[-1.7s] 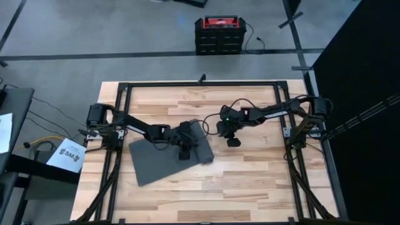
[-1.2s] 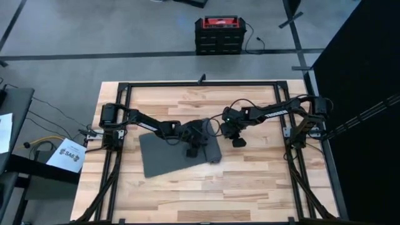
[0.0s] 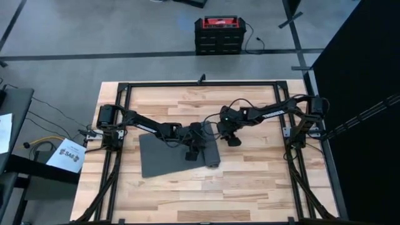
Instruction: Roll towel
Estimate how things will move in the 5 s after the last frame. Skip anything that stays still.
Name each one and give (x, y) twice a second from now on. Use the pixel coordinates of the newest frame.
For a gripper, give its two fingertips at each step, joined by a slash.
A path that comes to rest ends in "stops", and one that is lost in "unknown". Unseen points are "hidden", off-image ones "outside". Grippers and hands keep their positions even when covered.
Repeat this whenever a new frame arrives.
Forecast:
dark gray towel: (178, 149) (178, 149) (178, 149) (176, 150) (174, 150) (172, 150) (170, 151) stops
left gripper: (203, 146)/(203, 142) (203, 146)/(203, 142) (202, 146)/(202, 142) (199, 146)/(199, 141) (196, 147)/(195, 139) (192, 149)/(191, 139) (185, 151)/(185, 141) (185, 150)/(185, 140) (189, 149)/(188, 142) (188, 149)/(188, 144) (188, 153)/(188, 148)
right gripper: (221, 138)/(219, 134) (218, 141)/(216, 136) (214, 144)/(213, 138) (212, 145)/(211, 138) (210, 146)/(209, 137) (208, 147)/(206, 137) (205, 147)/(204, 137) (203, 150)/(201, 142) (202, 150)/(200, 141) (196, 146)/(194, 137) (191, 139)/(189, 134)

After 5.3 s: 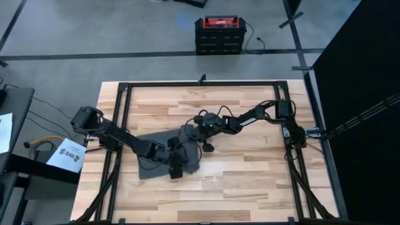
left gripper: (188, 162)/(188, 157) (188, 163)/(188, 158) (184, 164)/(184, 157) (180, 167)/(177, 159) (176, 171)/(172, 164) (173, 171)/(170, 167) (171, 169)/(169, 165) (175, 161)/(174, 158) (181, 152)/(180, 149) (183, 146)/(183, 143) (184, 144)/(184, 141)
right gripper: (189, 139)/(188, 134) (181, 135)/(179, 131) (182, 143)/(181, 136) (182, 157)/(181, 150) (182, 166)/(181, 161) (185, 170)/(183, 166) (188, 161)/(186, 150) (193, 156)/(191, 145) (198, 153)/(197, 144) (201, 150)/(200, 143) (197, 147)/(197, 140)

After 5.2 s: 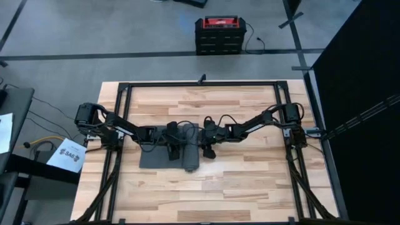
dark gray towel: (171, 148) (171, 148) (170, 148) (171, 148) (169, 147) (169, 147) (166, 147) (163, 147) stops
left gripper: (186, 144)/(186, 141) (186, 144)/(186, 141) (186, 144)/(186, 141) (186, 144)/(186, 141) (185, 144)/(185, 141) (184, 144)/(184, 137) (180, 145)/(179, 138) (175, 145)/(174, 138) (176, 146)/(175, 138) (176, 147)/(175, 138) (174, 149)/(173, 143)
right gripper: (196, 146)/(196, 139) (196, 146)/(196, 137) (194, 145)/(194, 137) (197, 147)/(197, 139) (193, 145)/(193, 137) (193, 145)/(193, 137) (191, 145)/(191, 138) (189, 146)/(189, 138) (187, 146)/(187, 138) stops

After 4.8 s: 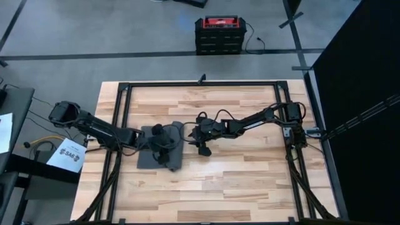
dark gray towel: (162, 148) (161, 150) (160, 151) (160, 151) (160, 151) (160, 151) (159, 152) (160, 153) (160, 154) (161, 154) (170, 154)
left gripper: (174, 148)/(174, 141) (173, 151)/(172, 146) (172, 152)/(171, 148) (172, 152)/(171, 148) (172, 152)/(171, 148) (171, 152)/(170, 147) (171, 159)/(170, 153) (174, 171)/(173, 166) (176, 176)/(174, 171) (175, 178)/(174, 170) (181, 171)/(181, 164)
right gripper: (188, 144)/(188, 136) (184, 146)/(183, 138) (181, 142)/(181, 134) (174, 139)/(174, 130) (169, 136)/(169, 130) (168, 135)/(168, 131) (169, 144)/(168, 140) (169, 146)/(169, 142) (170, 137)/(170, 133) (183, 139)/(183, 136) (196, 144)/(196, 141)

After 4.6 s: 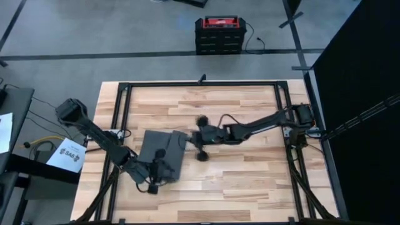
dark gray towel: (161, 154) (172, 154) (183, 153) (187, 153) (187, 153) (187, 153) (187, 153) (188, 153) stops
left gripper: (174, 178)/(174, 170) (183, 169)/(182, 162) (191, 159)/(191, 155) (194, 153)/(194, 149) (192, 149)/(192, 145) (191, 149)/(191, 146) (191, 149)/(191, 146) (192, 150)/(193, 147) (194, 150)/(194, 147) stops
right gripper: (186, 141)/(186, 137) (198, 145)/(198, 142) (211, 149)/(211, 146) (215, 152)/(215, 147) (214, 155)/(215, 146) (212, 155)/(213, 146) (209, 156)/(211, 145) (208, 155)/(209, 145) (207, 155)/(208, 145) (206, 155)/(207, 144) (210, 155)/(211, 145)

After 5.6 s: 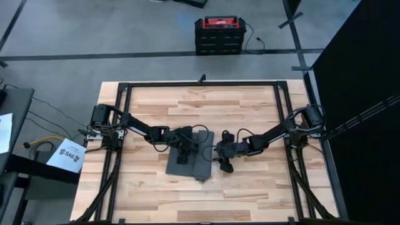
dark gray towel: (191, 154) (190, 154) (189, 155) (182, 156) (181, 156) (183, 155) (187, 153) (187, 152) stops
left gripper: (196, 151)/(197, 148) (196, 151)/(197, 148) (194, 151)/(195, 145) (185, 152)/(186, 144) (182, 155)/(183, 148) (188, 157)/(188, 152) (193, 155)/(193, 152) (193, 155)/(193, 152) (189, 153)/(189, 150) (188, 153)/(189, 148) (190, 151)/(190, 146)
right gripper: (212, 160)/(213, 149) (206, 161)/(207, 151) (203, 158)/(204, 148) (199, 156)/(200, 146) (204, 154)/(204, 145) (206, 153)/(206, 143) (205, 154)/(205, 141) (202, 155)/(203, 140) stops

